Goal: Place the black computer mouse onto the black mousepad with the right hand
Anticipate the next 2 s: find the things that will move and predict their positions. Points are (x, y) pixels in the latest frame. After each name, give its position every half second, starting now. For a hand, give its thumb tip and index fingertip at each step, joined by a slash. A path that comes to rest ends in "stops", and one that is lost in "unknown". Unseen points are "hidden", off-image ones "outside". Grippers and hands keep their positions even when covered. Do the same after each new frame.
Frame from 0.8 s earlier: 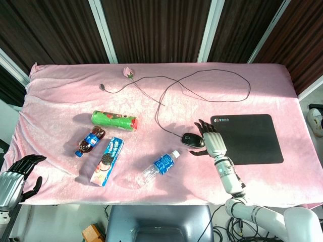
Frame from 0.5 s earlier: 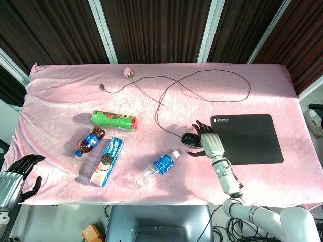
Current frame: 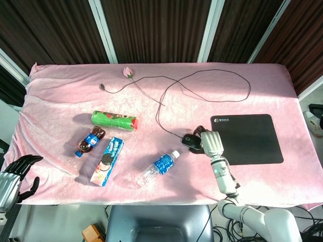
black computer mouse: (194, 142) (210, 135) (246, 138) stops
right robot hand: (190, 149)/(194, 134) (205, 142)/(212, 128) (242, 145)/(249, 131) (245, 146)/(254, 119) (253, 157)/(270, 129)

